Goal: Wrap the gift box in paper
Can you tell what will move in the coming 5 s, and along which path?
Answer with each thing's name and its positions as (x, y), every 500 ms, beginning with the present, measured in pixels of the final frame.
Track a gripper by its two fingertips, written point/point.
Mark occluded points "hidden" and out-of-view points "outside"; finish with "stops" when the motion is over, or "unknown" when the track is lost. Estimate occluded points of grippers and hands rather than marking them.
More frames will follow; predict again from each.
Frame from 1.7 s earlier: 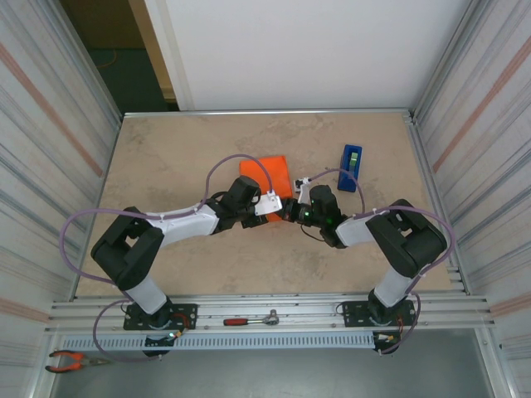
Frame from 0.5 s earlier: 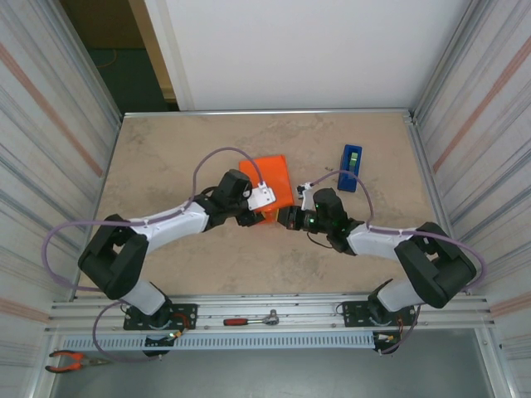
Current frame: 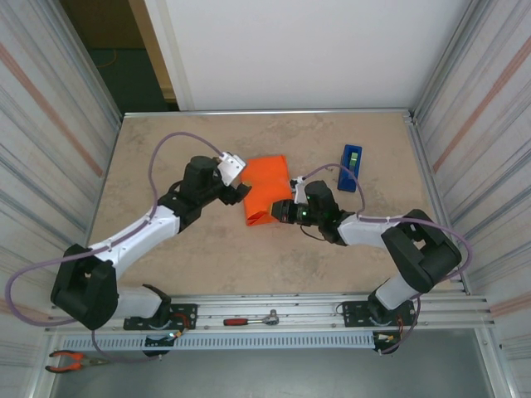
orange paper-wrapped gift box: (266, 190) (266, 190) (266, 190) (266, 190) (267, 191) (268, 192) (268, 187) (266, 174) (271, 163) (281, 171) (280, 186)
robot's left gripper: (229, 165)/(247, 182) (213, 171)/(238, 184) (220, 158)/(241, 155) (231, 167)/(249, 159) (242, 172)/(249, 169) (248, 168)/(248, 167) (249, 160)/(249, 160) (248, 145)/(248, 145) (255, 133)/(255, 133) (271, 149)/(271, 149) (266, 173)/(266, 174)
robot's right gripper: (269, 208)/(269, 208) (274, 209)/(275, 209) (293, 179)/(306, 185) (283, 185)/(296, 192) (277, 187)/(290, 193) (278, 186)/(290, 193) (288, 187)/(300, 193) (287, 196)/(298, 201) (292, 205)/(303, 210) (310, 185)/(323, 193) (305, 170)/(321, 176)

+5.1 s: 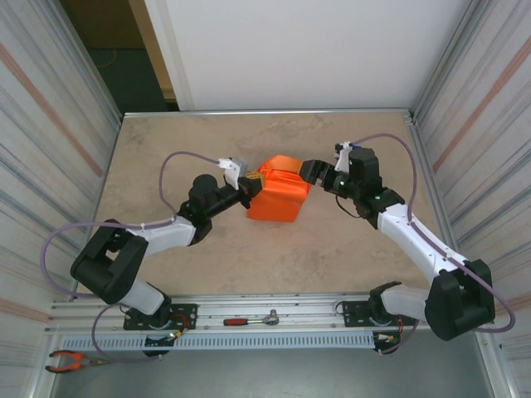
robot's left gripper: (264, 176)/(264, 176) (255, 176)/(264, 182) (227, 162)/(251, 173) (232, 156)/(258, 164) (236, 161)/(258, 169) (249, 168)/(253, 169) (254, 154)/(255, 154) (252, 165)/(253, 165) (224, 161)/(252, 168) (228, 180)/(254, 192) (245, 188)/(270, 203)
robot's right gripper: (301, 167)/(318, 174) (294, 167)/(311, 172) (292, 172)/(309, 176) (288, 170)/(306, 174) (290, 176)/(309, 177) (299, 172)/(299, 172) (298, 162)/(298, 162) (300, 170)/(300, 170) (300, 174)/(300, 174) (304, 173)/(305, 173) (302, 173)/(304, 173)

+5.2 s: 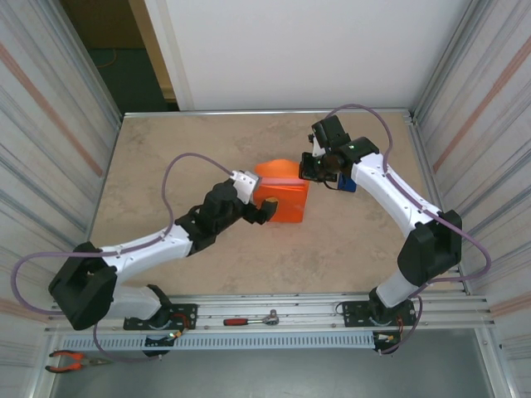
robot's left gripper: (249, 183)/(274, 198) (253, 172)/(279, 186) (250, 170)/(277, 184) (249, 170)/(276, 184) (241, 167)/(269, 179) (232, 164)/(260, 175) (250, 171)/(269, 178) (256, 169)/(265, 173) (263, 168)/(264, 168) stops
robot's right gripper: (303, 173)/(304, 174) (303, 174)/(304, 174) (299, 168)/(322, 173) (289, 182)/(312, 184) (290, 178)/(307, 179) (290, 178)/(306, 179) (289, 179)/(305, 179) (289, 179)/(304, 179) (290, 179)/(303, 180) (300, 168)/(321, 171) (289, 181)/(310, 182)

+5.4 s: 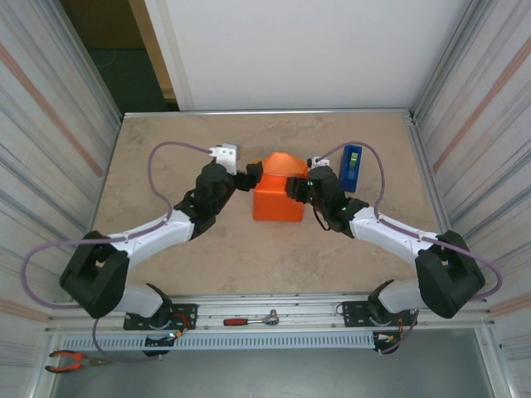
orange paper-wrapped gift box: (279, 188) (279, 188) (279, 186) (278, 185) (277, 190) (274, 193) stops
robot's left gripper: (235, 156)/(258, 160) (246, 172)/(268, 177) (258, 168)/(268, 170) (262, 165)/(262, 165) (261, 165)/(261, 165) (240, 171)/(262, 175) (239, 176)/(263, 179) (240, 175)/(260, 177) (243, 176)/(258, 178) (244, 176)/(256, 177) (251, 172)/(251, 172)
robot's right gripper: (292, 180)/(307, 180) (291, 180)/(306, 180) (293, 178)/(304, 179) (300, 172)/(300, 172) (301, 171)/(301, 171) (294, 183)/(294, 183) (294, 184)/(294, 184) (289, 183)/(311, 184) (284, 184)/(307, 185) (286, 182)/(300, 183) (294, 177)/(294, 177)

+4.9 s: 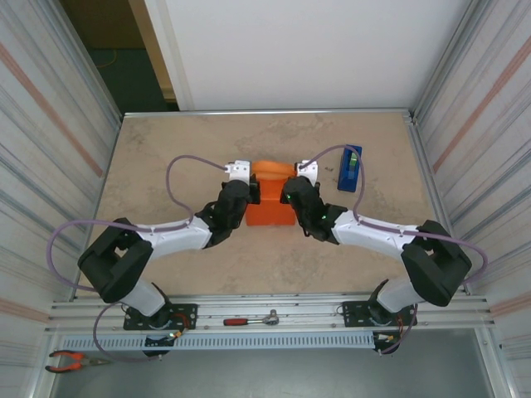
robot's left gripper: (251, 173)/(251, 173) (253, 171)/(253, 171) (248, 172)/(259, 174) (225, 156)/(245, 159) (249, 176)/(253, 177) (246, 172)/(259, 176) (246, 176)/(264, 180) stops
robot's right gripper: (294, 178)/(294, 178) (295, 174)/(295, 174) (298, 182)/(298, 182) (297, 182)/(297, 182) (297, 182)/(297, 182) (297, 183)/(297, 183) (297, 183)/(297, 183) (294, 182)/(305, 183) (295, 171)/(296, 171) (303, 157)/(317, 160) (317, 178)/(317, 178)

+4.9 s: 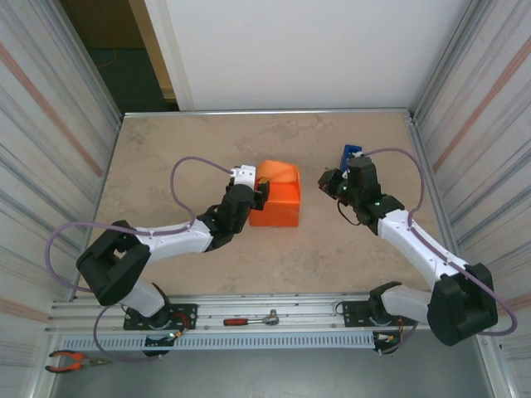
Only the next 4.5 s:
robot's left gripper: (246, 176)/(263, 179) (246, 176)/(263, 179) (246, 176)/(262, 179) (246, 176)/(262, 179) (246, 177)/(263, 179) (245, 177)/(262, 179) (244, 177)/(261, 179) (217, 156)/(235, 156) (224, 172)/(228, 171) (241, 178)/(246, 178)
robot's right gripper: (322, 177)/(322, 177) (305, 178)/(305, 178) (300, 180)/(300, 180) (303, 178)/(303, 178) (295, 181)/(295, 181) (290, 181)/(290, 181) (284, 187)/(284, 187) stops

